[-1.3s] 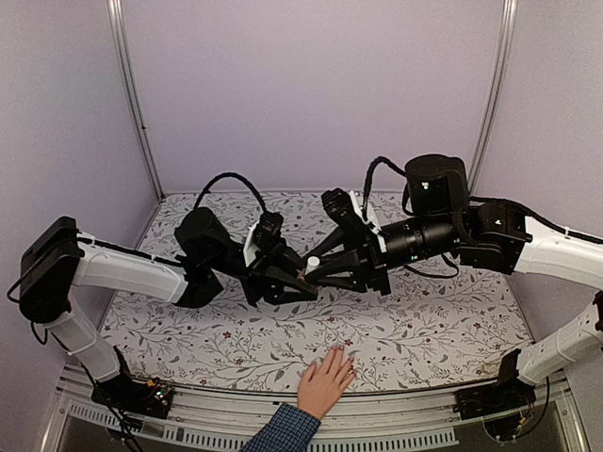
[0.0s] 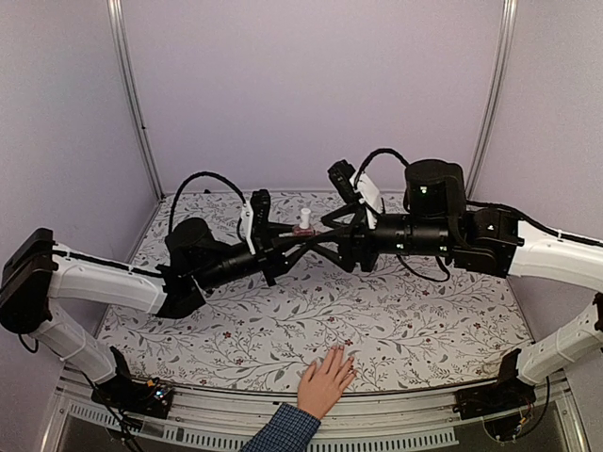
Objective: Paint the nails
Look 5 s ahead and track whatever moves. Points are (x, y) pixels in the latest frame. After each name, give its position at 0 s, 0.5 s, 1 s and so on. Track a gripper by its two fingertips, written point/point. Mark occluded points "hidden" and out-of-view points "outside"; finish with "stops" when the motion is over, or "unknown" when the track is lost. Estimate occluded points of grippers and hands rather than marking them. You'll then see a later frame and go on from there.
pink nail polish bottle with white cap: (304, 224) (311, 243) (317, 262) (320, 245) (322, 230) (325, 237) (329, 261) (324, 272) (319, 257) (321, 236) (320, 235)
robot's left gripper: (312, 232)/(316, 239) (320, 243)/(321, 252) (330, 268)/(328, 278) (330, 248)/(331, 257) (329, 231)/(335, 237) (328, 229)/(334, 237) (342, 270)/(340, 281) (334, 277)/(329, 287) (328, 258)/(327, 267) (330, 229)/(335, 236) (323, 239)/(327, 246)
robot's right gripper: (307, 242)/(323, 221) (315, 234)/(325, 212) (309, 253)/(311, 241) (311, 235)/(313, 230) (317, 217)/(321, 215) (342, 200)/(358, 183) (325, 256)/(326, 232) (319, 259)/(318, 254) (314, 244)/(314, 240) (317, 215)/(320, 212) (312, 229)/(325, 214)

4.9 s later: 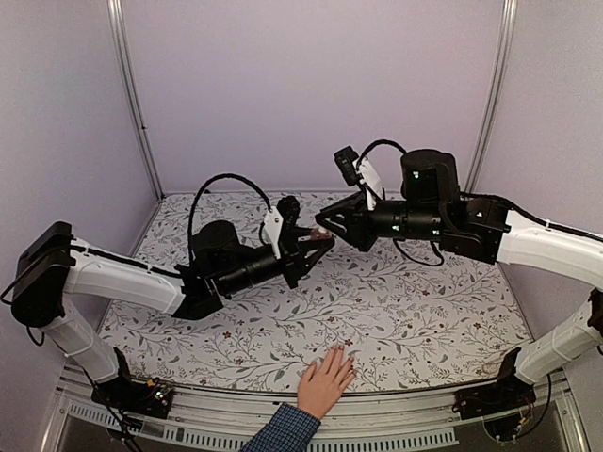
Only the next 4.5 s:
pink nail polish bottle with white cap: (321, 233) (318, 241) (314, 250) (317, 246) (327, 248) (339, 260) (338, 269) (338, 273) stops
robot's left gripper: (326, 233)/(332, 240) (324, 258)/(322, 268) (324, 258)/(323, 267) (318, 242)/(319, 260) (290, 221)/(300, 252) (269, 220)/(286, 244) (265, 221)/(284, 243) (266, 225)/(285, 245) (264, 225)/(284, 242) (240, 204)/(266, 206)
robot's right gripper: (317, 219)/(322, 214) (319, 230)/(326, 208) (308, 254)/(309, 244) (309, 244)/(310, 239) (333, 229)/(337, 225) (337, 252)/(341, 249) (335, 260)/(339, 258) (336, 267)/(339, 265) (329, 272)/(348, 259) (343, 233)/(369, 219)

